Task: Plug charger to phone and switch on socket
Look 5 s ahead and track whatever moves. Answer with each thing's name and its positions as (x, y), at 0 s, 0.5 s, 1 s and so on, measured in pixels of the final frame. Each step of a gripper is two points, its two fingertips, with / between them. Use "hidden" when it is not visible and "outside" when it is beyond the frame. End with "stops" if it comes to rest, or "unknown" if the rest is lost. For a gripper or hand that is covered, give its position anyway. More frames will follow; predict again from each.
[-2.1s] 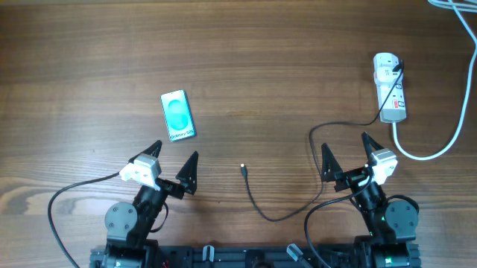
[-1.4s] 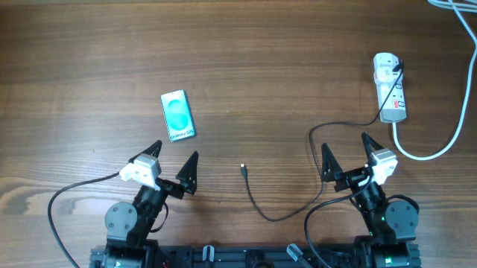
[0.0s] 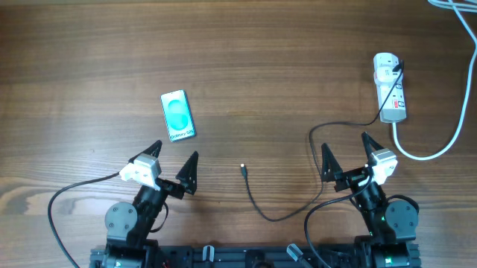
turquoise Galaxy phone: (178, 115) (178, 115) (178, 115) (178, 115) (178, 115) (178, 115) (178, 115) (178, 116) (178, 116) (183, 117) (195, 120)
robot's left gripper: (161, 142)/(195, 153) (161, 142)/(195, 153) (161, 142)/(195, 153) (161, 142)/(195, 153) (118, 101)/(166, 102) (165, 90)/(165, 90) (160, 114)/(185, 102) (152, 115)/(183, 97) (158, 117)/(187, 101) (177, 132)/(205, 124) (184, 130)/(211, 118)

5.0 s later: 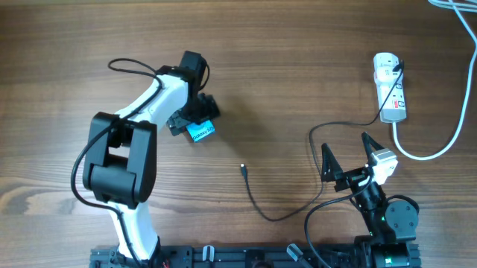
turquoise Galaxy phone: (194, 118) (218, 144) (218, 144) (218, 144) (214, 137) (211, 131) (211, 131) (211, 131) (210, 131) (208, 131) (213, 128)
robot's left gripper: (184, 131)/(213, 119) (204, 149)/(238, 151) (204, 138)/(237, 132) (204, 133)/(237, 128) (203, 146)/(228, 145) (195, 135)/(228, 133) (195, 135)/(228, 133) (195, 135)/(228, 133) (196, 134)/(228, 133) (196, 134)/(221, 134) (198, 134)/(219, 134)

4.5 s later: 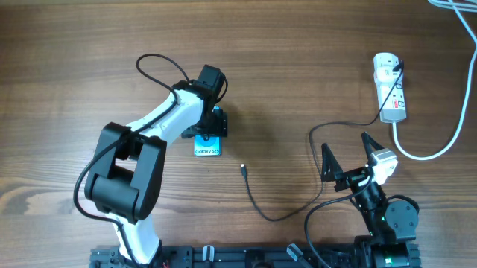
turquoise Galaxy phone: (208, 131) (213, 128) (217, 126) (224, 120) (225, 119) (224, 118) (218, 100) (218, 96) (217, 97) (208, 114) (205, 121)
robot's left gripper: (196, 134)/(221, 134) (198, 134)/(219, 134) (209, 128)/(227, 125) (218, 124)/(234, 120) (218, 124)/(234, 120) (216, 124)/(235, 119) (229, 92)/(228, 90) (232, 93)/(231, 92) (227, 90)/(226, 88) (224, 97)/(224, 96) (206, 129)/(207, 129)
robot's right gripper: (325, 145)/(362, 134) (325, 145)/(362, 134) (313, 155)/(343, 137) (293, 115)/(306, 119) (217, 141)/(237, 139) (226, 134)/(226, 134) (222, 121)/(223, 121) (226, 115)/(227, 115) (226, 112)/(226, 112) (226, 111)/(230, 114) (250, 160)/(264, 160)

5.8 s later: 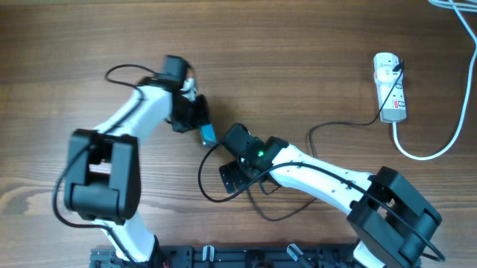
turquoise Galaxy phone: (206, 121) (204, 114) (201, 107) (198, 100) (197, 100) (197, 97) stops
black charging cable: (317, 162) (317, 163) (317, 163) (317, 164) (312, 160) (292, 142) (289, 138) stops
robot's left gripper: (210, 125)/(210, 124) (199, 112)/(199, 112) (199, 112)/(199, 112) (204, 99)/(204, 99) (204, 99)/(204, 99) (204, 94)/(204, 93) stops
robot's right gripper: (227, 181)/(258, 168) (242, 173)/(249, 171) (245, 175)/(246, 175) (247, 179)/(249, 179) (242, 184)/(242, 184) (208, 158)/(208, 158) (202, 149)/(202, 149) (206, 149)/(206, 149) (206, 145)/(206, 145) (210, 148)/(211, 148) (206, 145)/(206, 145)

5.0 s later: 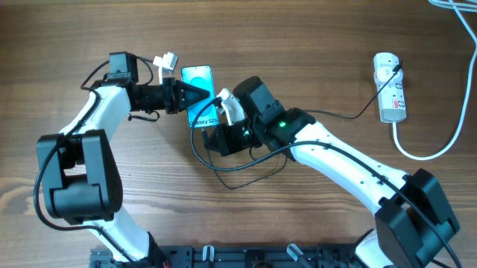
turquoise Galaxy phone: (200, 97) (199, 96) (199, 96) (198, 94) (198, 95) (200, 98) (198, 94) (200, 103) (207, 119) (209, 131) (209, 132)
black charging cable: (289, 138) (289, 138) (289, 138) (288, 137) (289, 138) (290, 138) (290, 137) (291, 141) (293, 147) (296, 151) (297, 152)
robot's left gripper: (208, 94)/(208, 94) (208, 93)/(208, 93) (208, 93)/(208, 93) (207, 93)/(208, 93) (204, 90)/(204, 90) (208, 94)/(208, 94) (208, 94)/(208, 94) (207, 93)/(207, 93) (215, 112)/(215, 112) (211, 133)/(213, 132) (208, 135)/(214, 132)
robot's right gripper: (206, 145)/(206, 145) (208, 143)/(209, 143) (205, 143)/(206, 143) (205, 141)/(206, 140) (201, 130)/(207, 129) (196, 150)/(214, 145) (202, 144)/(203, 144) (197, 123)/(220, 121) (255, 115)/(285, 121) stops

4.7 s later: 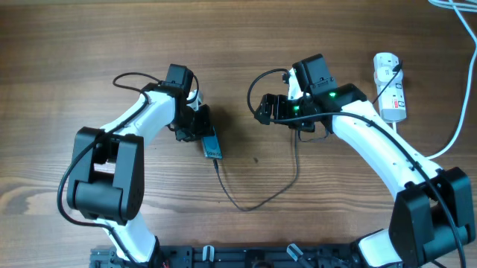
turquoise Galaxy phone: (209, 132) (209, 132) (216, 134) (222, 133) stops
black charging cable: (297, 152) (297, 152) (299, 153) (300, 153) (300, 153) (300, 153) (300, 153) (300, 153) (311, 153) (317, 153) (316, 153)
robot's left gripper: (210, 135)/(214, 134) (209, 135)/(216, 133) (210, 136)/(223, 133) (210, 135)/(225, 131) (187, 128)/(209, 119) (160, 130)/(186, 111) stops
robot's right gripper: (256, 115)/(286, 121) (256, 115)/(286, 121) (256, 115)/(286, 121) (256, 115)/(286, 121) (256, 115)/(286, 121) (256, 115)/(286, 121) (256, 115)/(286, 121) (261, 113)/(292, 120) (392, 80)/(421, 107) (385, 88)/(410, 113) (453, 76)/(476, 110)

